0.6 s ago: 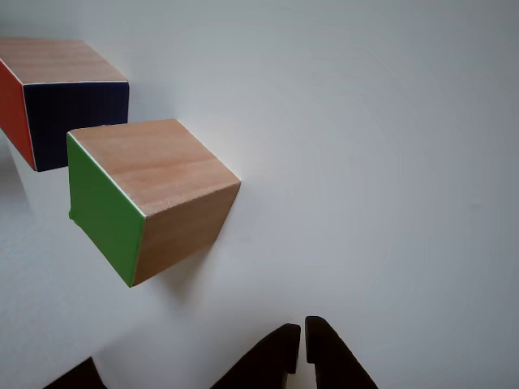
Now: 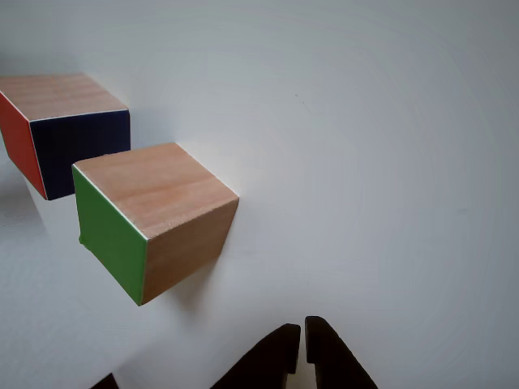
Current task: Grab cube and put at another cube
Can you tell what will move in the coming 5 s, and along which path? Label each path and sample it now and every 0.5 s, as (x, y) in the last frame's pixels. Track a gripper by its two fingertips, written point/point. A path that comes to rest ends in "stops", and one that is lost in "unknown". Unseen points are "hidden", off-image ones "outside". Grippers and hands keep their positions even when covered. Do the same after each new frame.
wooden cube with green face: (153, 217) (236, 169) (290, 142) (240, 195) (223, 228) (206, 275) (211, 304) (217, 332) stops
black robot gripper: (295, 325)/(311, 317) (247, 318)/(310, 316) (196, 312)/(310, 315) (141, 312)/(312, 311) (96, 321)/(312, 311) (97, 321)/(312, 311) (110, 319)/(312, 311) (123, 318)/(312, 311) (126, 317)/(312, 311) stops

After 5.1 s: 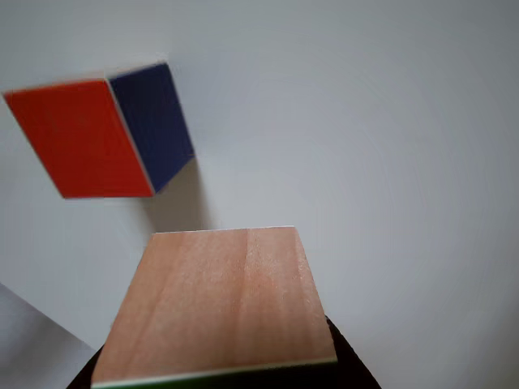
wooden cube with green face: (217, 329) (217, 329) (217, 329) (217, 329) (219, 328) (209, 327) (172, 299) (198, 198) (212, 125) (209, 64) (135, 49)
black robot gripper: (127, 316)/(312, 311) (127, 316)/(312, 311) (127, 316)/(312, 311) (127, 316)/(312, 311) (112, 318)/(313, 311) (85, 324)/(313, 311) (56, 331)/(312, 311) (47, 334)/(312, 311) (30, 341)/(312, 312) (25, 344)/(311, 315) (69, 342)/(311, 316)

